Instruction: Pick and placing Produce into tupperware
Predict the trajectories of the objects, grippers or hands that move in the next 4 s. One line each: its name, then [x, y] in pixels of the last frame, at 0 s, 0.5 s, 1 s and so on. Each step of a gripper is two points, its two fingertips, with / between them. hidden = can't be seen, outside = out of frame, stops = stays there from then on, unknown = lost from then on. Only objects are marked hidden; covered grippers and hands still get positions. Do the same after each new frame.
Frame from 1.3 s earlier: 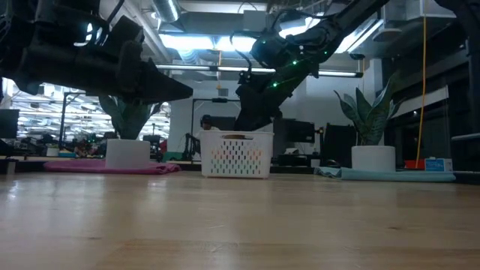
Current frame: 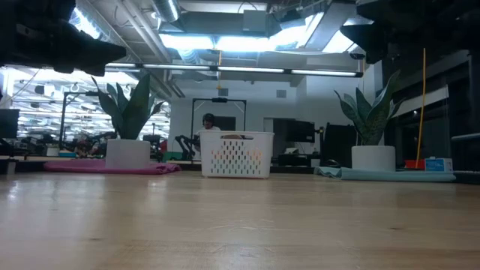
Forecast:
robot's left gripper: [126, 51]/[126, 51] [106, 54]/[106, 54] [105, 49]/[103, 49] [107, 50]/[101, 48] [108, 50]/[100, 48] [109, 51]/[99, 48] [108, 50]/[100, 48] stops
robot's right gripper: [358, 12]/[342, 30] [374, 8]/[352, 27] [389, 22]/[365, 40] [386, 44]/[366, 56] [387, 44]/[367, 54] [415, 26]/[386, 41] [412, 48]/[386, 59] [406, 54]/[382, 65] [406, 54]/[382, 65]

